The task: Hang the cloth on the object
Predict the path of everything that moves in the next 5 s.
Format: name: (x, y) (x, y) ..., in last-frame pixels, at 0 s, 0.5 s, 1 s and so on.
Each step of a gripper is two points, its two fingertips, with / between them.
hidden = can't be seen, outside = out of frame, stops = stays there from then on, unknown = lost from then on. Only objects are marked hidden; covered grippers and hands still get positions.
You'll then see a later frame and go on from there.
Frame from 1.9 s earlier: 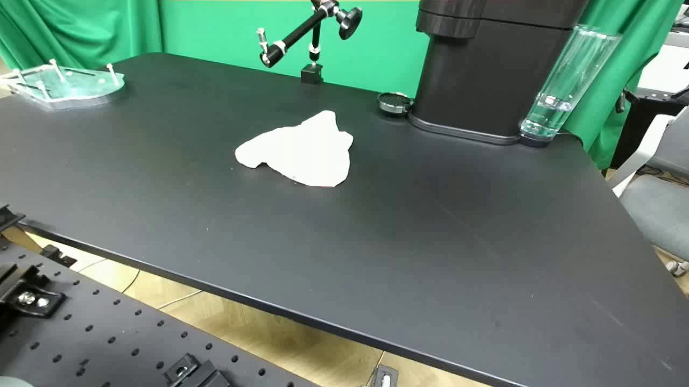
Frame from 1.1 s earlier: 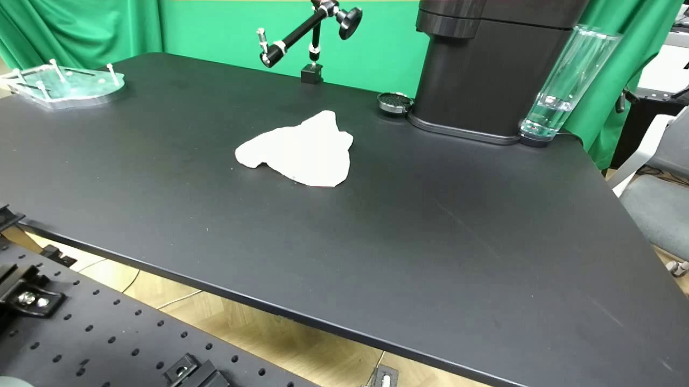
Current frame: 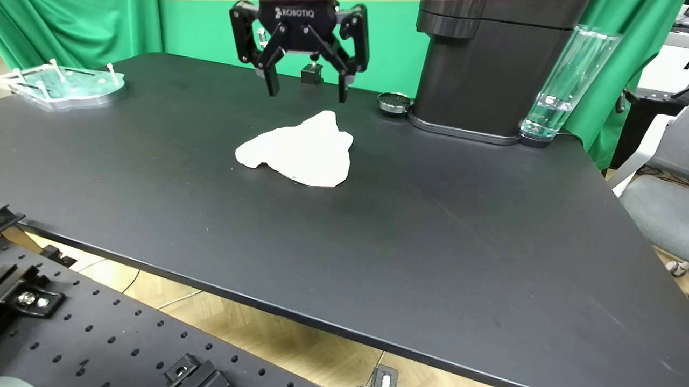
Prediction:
white cloth: (301, 151) (301, 151) (302, 151) (303, 151) (299, 138) (293, 123) (287, 107) (283, 57) (286, 43) (283, 45) (282, 55)
gripper: (342, 97)/(280, 93) (315, 137)/(262, 138) (334, 152)/(286, 155) (346, 138)/(312, 136) (338, 145)/(327, 144) (333, 150)/(332, 149) (295, 84)/(294, 83) (272, 15)/(271, 15) (262, 5)/(261, 5) (246, 23)/(245, 23) (246, 33)/(233, 30)

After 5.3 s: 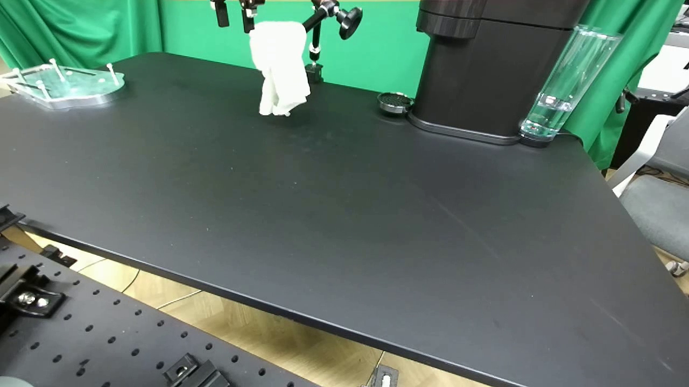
white cloth: (281, 66) (278, 118) (278, 121) (278, 121) (278, 121) (278, 121) (278, 121) (278, 121) (279, 121) (281, 121) (283, 106)
gripper: (250, 33)/(226, 28) (253, 30)/(217, 23) (258, 28)/(218, 24) (254, 28)/(213, 24) (255, 33)/(213, 29) (268, 56)/(225, 55) (281, 93)/(237, 90) (289, 114)/(246, 111) (290, 128)/(251, 125) (286, 130)/(267, 128) (278, 118)/(277, 118)

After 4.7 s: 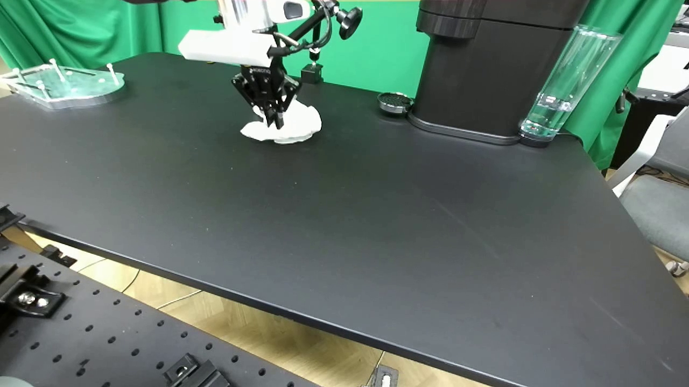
white cloth: (282, 121) (284, 92) (291, 52) (295, 31) (289, 33) (285, 39) (286, 46) (294, 65) (309, 102) (314, 116) (314, 116)
gripper: (281, 127)/(273, 126) (282, 89)/(281, 89) (284, 15)/(283, 15) outside outside (258, 18)/(257, 18) (253, 31)/(250, 31) (261, 14)/(241, 15) outside (285, 6)/(249, 10) (335, 44)/(299, 39)

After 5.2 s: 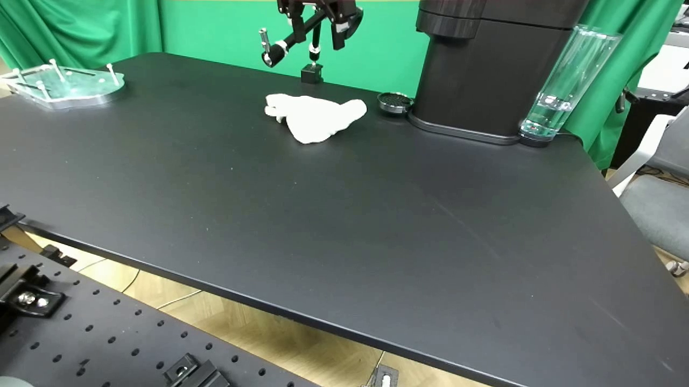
white cloth: (314, 116) (314, 116) (314, 116) (314, 116) (316, 117) (318, 117) (318, 117) (318, 118) (318, 119) (319, 116) (328, 88)
gripper: (339, 48)/(303, 43) (342, 81)/(309, 72) (352, 110)/(323, 97) (358, 125)/(334, 111) (358, 126)/(347, 119) (351, 124)/(351, 124) (349, 131)/(339, 124) (348, 135)/(330, 123) (340, 139)/(334, 135) (341, 127)/(341, 127) (342, 68)/(341, 68)

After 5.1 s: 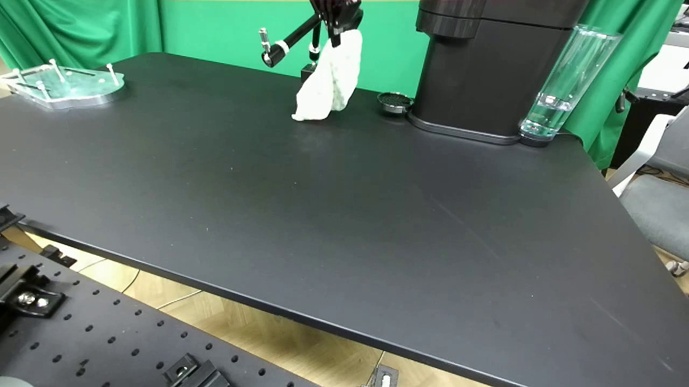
white cloth: (331, 80) (313, 65) (296, 51) (285, 42) (283, 40) (286, 43) (289, 50) (290, 59) (292, 79) (300, 114) (305, 123)
gripper: (337, 48)/(336, 48) (291, 11)/(290, 11) (249, 23)/(248, 23) (232, 30)/(232, 30) (232, 31)/(232, 30) (245, 32)/(244, 31) (257, 38)/(238, 34) (267, 34)/(231, 28) (277, 33)/(240, 28) (277, 38)/(259, 36) (289, 37)/(277, 36)

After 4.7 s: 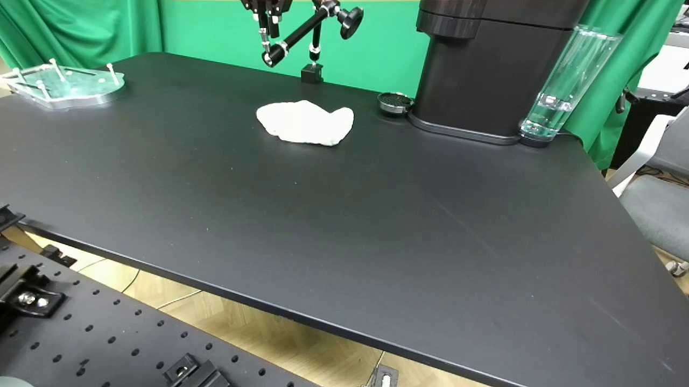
white cloth: (305, 123) (305, 123) (305, 123) (305, 123) (305, 123) (305, 123) (305, 123) (306, 123) (307, 122) (307, 115) (302, 91)
gripper: (276, 39)/(267, 37) (311, 36)/(290, 35) (353, 63)/(315, 62) (352, 78)/(313, 75) (352, 81)/(313, 78) (350, 105)/(313, 100) (348, 118)/(311, 114) (342, 125)/(323, 123) (333, 127)/(333, 127) (341, 100)/(340, 99) (319, 40)/(319, 40)

